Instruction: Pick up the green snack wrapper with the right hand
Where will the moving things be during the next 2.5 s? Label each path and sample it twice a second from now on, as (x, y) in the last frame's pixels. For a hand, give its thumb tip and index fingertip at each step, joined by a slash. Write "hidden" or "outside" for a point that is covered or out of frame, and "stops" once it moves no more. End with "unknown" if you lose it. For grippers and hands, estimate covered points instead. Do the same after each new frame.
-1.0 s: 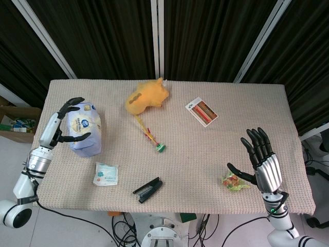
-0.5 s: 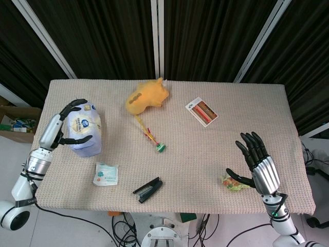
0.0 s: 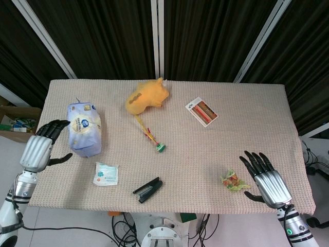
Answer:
green snack wrapper: (235, 182) (234, 181) (234, 181) (226, 164) (198, 141) (181, 138)
left hand: (72, 154)/(70, 122) (64, 169)/(62, 138) (61, 175)/(58, 144) (61, 174)/(59, 144) (59, 172)/(56, 142) (57, 171)/(53, 140)
right hand: (245, 192)/(240, 157) (239, 193)/(234, 161) (238, 189)/(233, 169) (231, 171)/(228, 158) (203, 145)/(199, 133) (189, 138)/(184, 114)

